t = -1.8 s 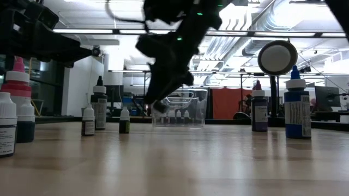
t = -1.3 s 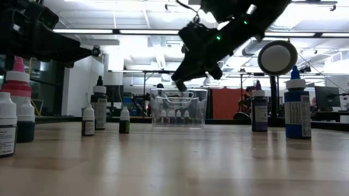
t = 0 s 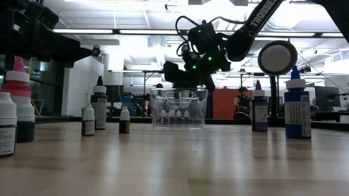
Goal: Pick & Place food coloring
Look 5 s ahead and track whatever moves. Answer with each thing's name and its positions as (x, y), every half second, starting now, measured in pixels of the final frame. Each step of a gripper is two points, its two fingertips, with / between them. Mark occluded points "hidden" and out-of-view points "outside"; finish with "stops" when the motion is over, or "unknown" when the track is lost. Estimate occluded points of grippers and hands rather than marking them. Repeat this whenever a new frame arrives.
small food coloring bottle with white cap: (178, 97) (181, 101) (181, 103) (181, 106) (181, 108) (181, 109) (181, 112) (181, 113) (178, 115) (176, 116) (175, 116)
robot's right gripper: (173, 89)/(175, 89) (178, 96)/(180, 96) (182, 94)/(184, 95) (178, 102)/(180, 102) (178, 103)/(181, 103) (178, 104)/(181, 104) (180, 108)/(182, 108) (179, 110)/(181, 110) (173, 111)/(175, 111) (175, 110)/(178, 110) (173, 110)/(179, 110)

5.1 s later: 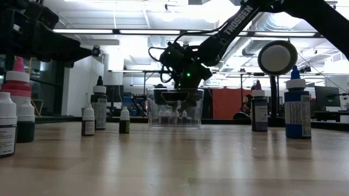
robot's right gripper: (173, 110)/(180, 110) (169, 108)/(176, 108) (172, 104)/(179, 104) (175, 86)/(182, 86) (169, 54)/(174, 55) (187, 39)/(190, 42) (225, 45)/(223, 50) (212, 28)/(208, 36) (164, 5)/(163, 17) outside outside/(69, 12)

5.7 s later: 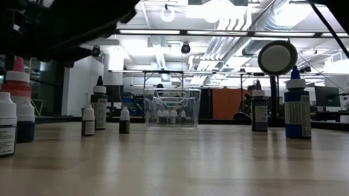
small dark bottle with white label: (5, 125) (5, 125) (5, 125) (5, 125) (5, 125) (5, 125) (5, 125) (5, 125) (5, 125) (4, 125) (6, 102)
robot's right gripper: (37, 46)/(39, 51) outside/(5, 70) outside/(7, 86) (3, 98)/(11, 98) (1, 104)/(10, 105) outside/(1, 103) outside/(6, 106) outside/(7, 112) outside/(2, 116) outside/(2, 117) outside/(0, 99)

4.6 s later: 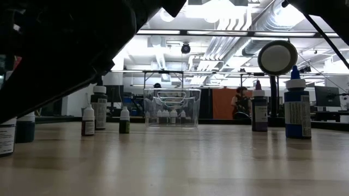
small dark bottle with white label: (4, 125) (7, 97) (37, 25) hidden hidden (155, 15) (166, 45) (176, 75) (182, 98) (180, 108) (180, 111)
robot's right gripper: outside/(1, 117) (1, 87)/(6, 89) (35, 15)/(39, 20) outside outside (157, 11)/(158, 12) (174, 47)/(176, 48) (181, 81)/(183, 82) (181, 97)/(183, 97) (178, 109)/(181, 109) (179, 109)/(181, 109)

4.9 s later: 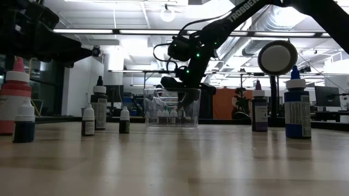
robot's right gripper: (179, 109)/(181, 109) (179, 110)/(182, 110) (177, 109)/(179, 109) (177, 110)/(179, 110) (177, 113)/(180, 113) (176, 113)/(179, 113) (176, 113)/(179, 113) (174, 112)/(181, 113) (171, 81)/(177, 82) (166, 36)/(170, 39) (152, 12)/(154, 20)

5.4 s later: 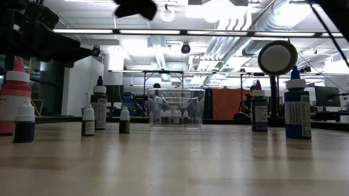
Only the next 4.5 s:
small dark teal bottle with white cap: (25, 122) (25, 122) (25, 122) (25, 122) (25, 122) (24, 122) (24, 122) (23, 122) (27, 110) (33, 93)
robot's right gripper: (116, 2)/(117, 13) (58, 40)/(61, 49) (31, 81)/(41, 86) (24, 102)/(35, 104) (17, 110)/(29, 111) (19, 111)/(28, 112) (20, 111)/(26, 112) (22, 111)/(26, 111) (22, 109)/(26, 109) (33, 62)/(37, 64)

